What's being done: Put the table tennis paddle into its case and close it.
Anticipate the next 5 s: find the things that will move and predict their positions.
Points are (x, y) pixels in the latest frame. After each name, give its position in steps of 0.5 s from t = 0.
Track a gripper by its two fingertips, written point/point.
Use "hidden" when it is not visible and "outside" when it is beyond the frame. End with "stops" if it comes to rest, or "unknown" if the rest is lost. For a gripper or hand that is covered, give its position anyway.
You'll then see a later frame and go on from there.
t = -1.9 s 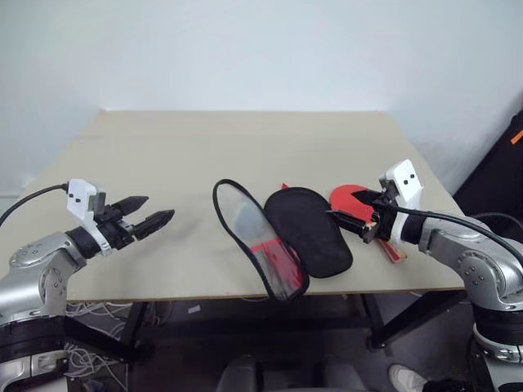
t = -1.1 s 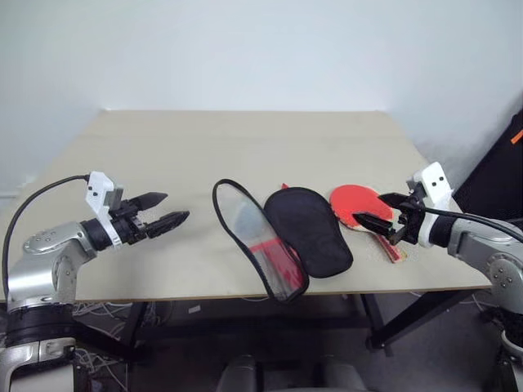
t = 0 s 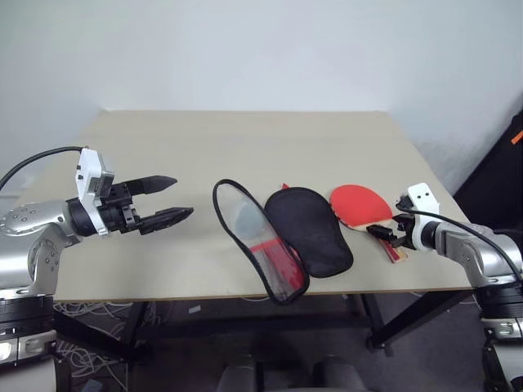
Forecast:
red table tennis paddle: (365, 215) (362, 199) (359, 183) (307, 197) (307, 219) (299, 221) (296, 221) (298, 221) stops
red and black paddle case: (283, 238) (281, 238) (280, 238) (282, 238) (282, 238) (280, 238) (279, 237) (281, 237) (282, 237) (300, 228) (305, 228)
left gripper: (177, 180)/(195, 210) (178, 181)/(196, 210) (180, 181)/(197, 210) (183, 181)/(199, 210) (183, 182)/(200, 211) (184, 182)/(200, 211) (183, 185)/(200, 213) (186, 188)/(203, 215) (212, 203)/(219, 216) (283, 207)/(285, 211) (296, 224)/(302, 228)
right gripper: (391, 218)/(366, 228) (384, 212)/(364, 218) (376, 205)/(361, 209) (327, 216)/(316, 224) (330, 236)/(320, 246) (323, 239)/(312, 249) (319, 238)/(307, 248) (334, 222)/(311, 233) (382, 183)/(356, 201) (389, 170)/(366, 196) (384, 176)/(363, 205)

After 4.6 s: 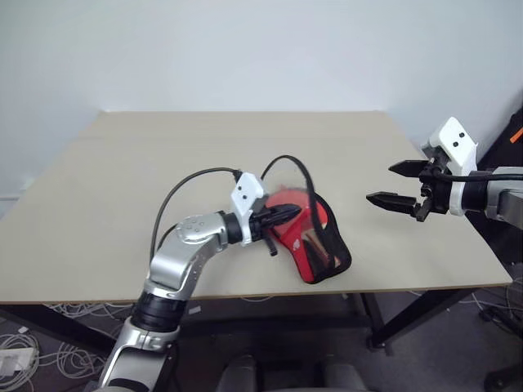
red table tennis paddle: (299, 222) (301, 222) (303, 223) (303, 223) (303, 223) (303, 223) (304, 223) (306, 224) (306, 227) (302, 246) (302, 259)
red and black paddle case: (304, 226) (306, 229) (307, 231) (308, 232) (308, 232) (308, 232) (309, 232) (311, 233) (311, 237) (305, 257) (304, 272)
left gripper: (299, 207)/(301, 210) (295, 228)/(302, 232) (292, 248)/(303, 255) (296, 257)/(309, 264) (314, 263)/(316, 266) (317, 252)/(319, 255) (318, 249)/(320, 252) (309, 256)/(311, 259) (307, 261)/(310, 265) (290, 285)/(293, 288) (288, 301)/(291, 305)
right gripper: (388, 168)/(365, 197) (382, 178)/(362, 207) (377, 187)/(359, 217) (375, 191)/(357, 220) (373, 191)/(355, 220) (372, 190)/(353, 218) (371, 190)/(350, 218) (370, 190)/(350, 217) (366, 190)/(346, 218) (364, 192)/(345, 220) (362, 193)/(344, 221)

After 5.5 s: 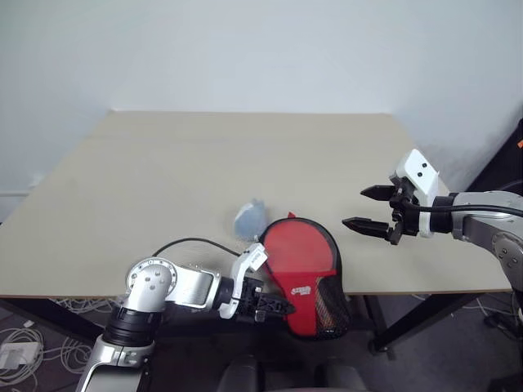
red and black paddle case: (306, 276) (304, 278) (304, 278) (304, 278) (304, 278) (302, 278) (302, 278) (303, 278) (303, 278) (300, 277) (295, 276)
left gripper: (292, 306)/(296, 310) (253, 266)/(270, 287) (209, 174)/(230, 194) (172, 198)/(197, 213) (173, 198)/(199, 214) (213, 203)/(235, 218) (228, 200)/(248, 213) (238, 204)/(259, 214) (250, 208)/(263, 215) (252, 207)/(262, 212) (252, 203)/(261, 207)
right gripper: (360, 193)/(342, 221) (350, 194)/(331, 221) (302, 203)/(281, 224) (286, 207)/(265, 229) (271, 216)/(266, 222) (277, 226)/(275, 229) (278, 236)/(275, 239) stops

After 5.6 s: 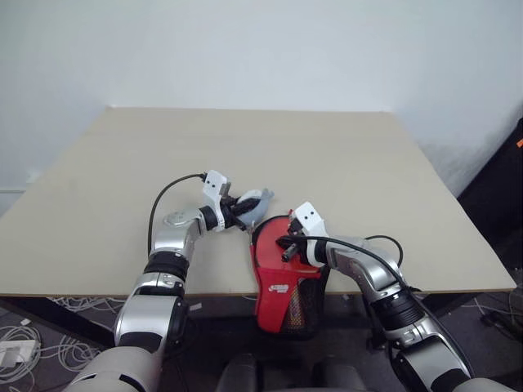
blue and white plush zipper charm: (253, 207) (252, 207) (249, 206) (248, 200) (255, 191) (273, 190) (286, 203) (294, 215) (291, 215) stops
left gripper: (251, 198)/(260, 201) (249, 198)/(258, 201) (247, 197)/(256, 200) (245, 191)/(254, 194) (253, 184)/(260, 186) (271, 185)/(277, 187) (284, 197)/(290, 202) (291, 206)/(295, 215) (281, 196)/(284, 217) (272, 185)/(274, 219) (264, 218)/(265, 234)

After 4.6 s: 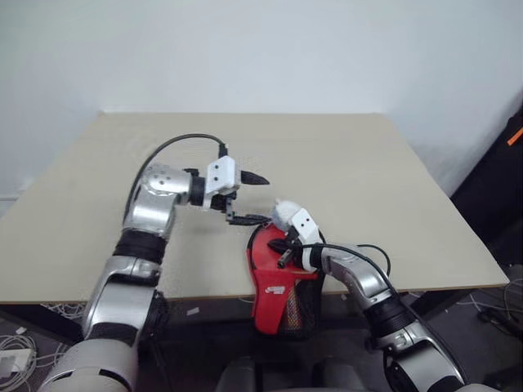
red table tennis paddle: (286, 264) (287, 264) (287, 264) (287, 264) (287, 265) (286, 265) (286, 265) (288, 264) (293, 264) (297, 265) (300, 264)
red and black paddle case: (286, 277) (287, 277) (287, 277) (287, 277) (287, 278) (286, 278) (286, 278) (288, 277) (292, 277) (296, 278) (299, 277)
blue and white plush zipper charm: (287, 216) (290, 217) (290, 217) (288, 216) (285, 215) (288, 210) (295, 206) (307, 206) (321, 213) (345, 222) (367, 247)
left gripper: (270, 183)/(271, 219) (265, 224)/(266, 236) (281, 239)/(281, 242) (291, 244)/(291, 247) (293, 250)/(293, 253) (293, 250)/(293, 254) (292, 251)/(292, 254) (292, 250)/(292, 253) (296, 249)/(296, 252) (300, 249)/(300, 252) (302, 250)/(302, 253)
right gripper: (269, 242)/(267, 245) (288, 234)/(278, 247) (297, 213)/(278, 233) (294, 205)/(277, 222) (290, 207)/(279, 219) (292, 203)/(285, 211) (297, 198)/(293, 205) (307, 200)/(303, 207) (322, 206)/(317, 214) (346, 216)/(340, 226) (374, 241)/(367, 251)

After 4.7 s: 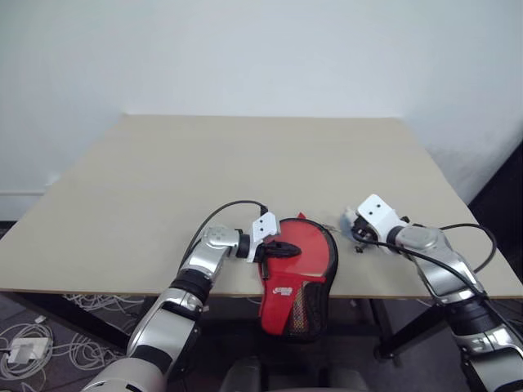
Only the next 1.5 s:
blue and white plush zipper charm: (356, 227) (374, 260) (358, 319) (351, 349)
right gripper: (358, 221)/(351, 231) (384, 254)/(378, 264) (371, 313)/(365, 327) (365, 341)/(360, 359)

